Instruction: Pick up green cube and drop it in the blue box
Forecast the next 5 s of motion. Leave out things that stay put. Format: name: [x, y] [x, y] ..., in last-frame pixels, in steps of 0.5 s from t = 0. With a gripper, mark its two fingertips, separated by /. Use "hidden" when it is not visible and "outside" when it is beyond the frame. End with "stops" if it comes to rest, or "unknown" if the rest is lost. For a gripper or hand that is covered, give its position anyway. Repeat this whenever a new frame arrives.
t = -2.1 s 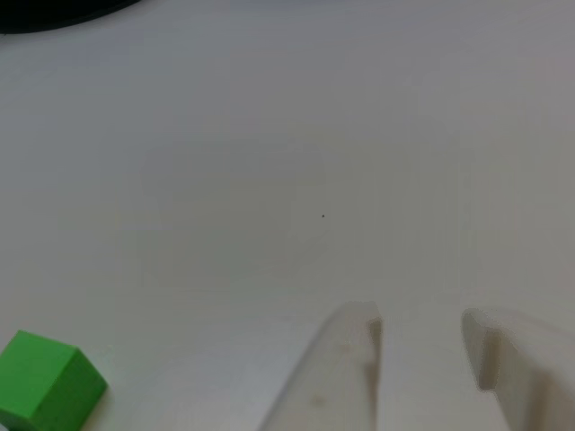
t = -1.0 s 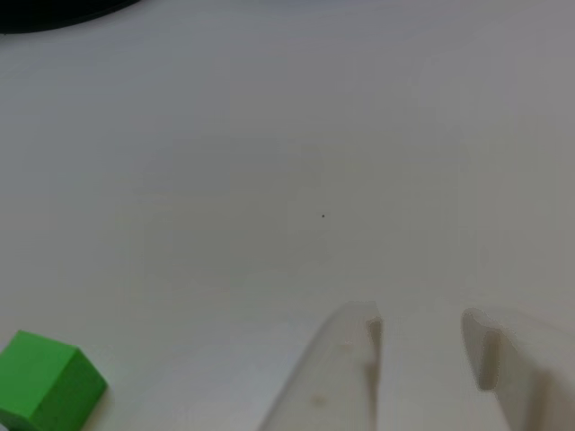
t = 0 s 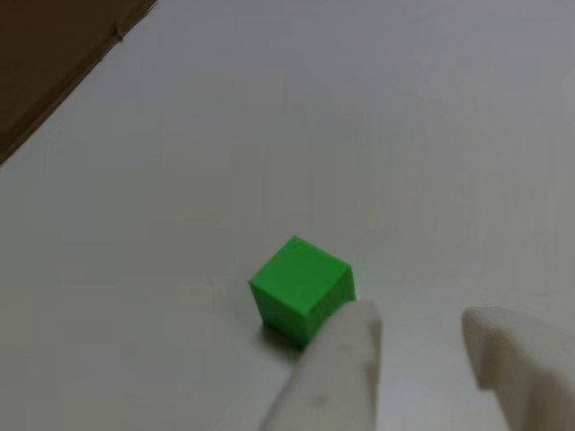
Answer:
green cube: [305, 291] [293, 221] [302, 294] [314, 277] [326, 227] [347, 178] [383, 129] [419, 142] [455, 197] [491, 251] [542, 335]
white robot gripper: [369, 309]/[470, 314] [369, 309]/[470, 314] [369, 309]/[470, 314] [370, 309]/[470, 315] [370, 310]/[471, 315] [370, 310]/[494, 316] [370, 310]/[552, 318] [370, 310]/[573, 319] stops

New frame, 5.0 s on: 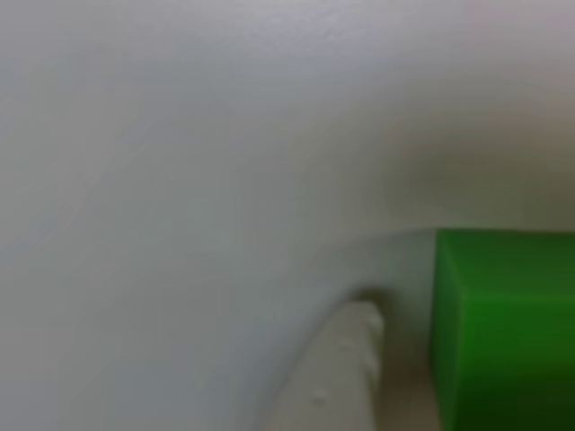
green cube: [542, 335] [539, 337] [503, 339] [473, 340] [473, 342] [473, 341] [473, 341] [472, 339] [472, 339] [472, 339] [417, 329]
white robot gripper: [371, 310]/[573, 319] [371, 310]/[573, 311] [371, 310]/[573, 308] [367, 310]/[547, 308] [368, 310]/[547, 308] [368, 310]/[547, 308] [368, 310]/[547, 308] [368, 310]/[546, 308] [368, 309]/[546, 308] [368, 309]/[546, 308] [369, 309]/[552, 307]

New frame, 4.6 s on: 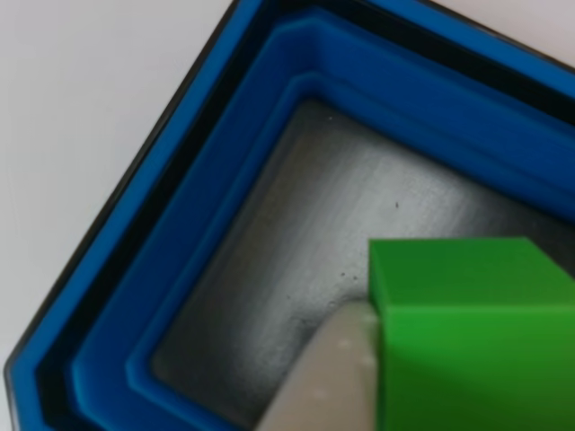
green cube: [472, 339] [403, 326] [334, 312] [322, 207] [340, 92] hidden hidden [428, 133] hidden hidden hidden
white robot gripper: [368, 309]/[546, 308] [369, 309]/[554, 307] [369, 309]/[561, 306] [369, 309]/[564, 306] [369, 309]/[564, 306] [369, 309]/[564, 306] [369, 309]/[564, 306] [369, 309]/[564, 306] [369, 309]/[564, 306] [369, 309]/[564, 306] [369, 309]/[505, 311]

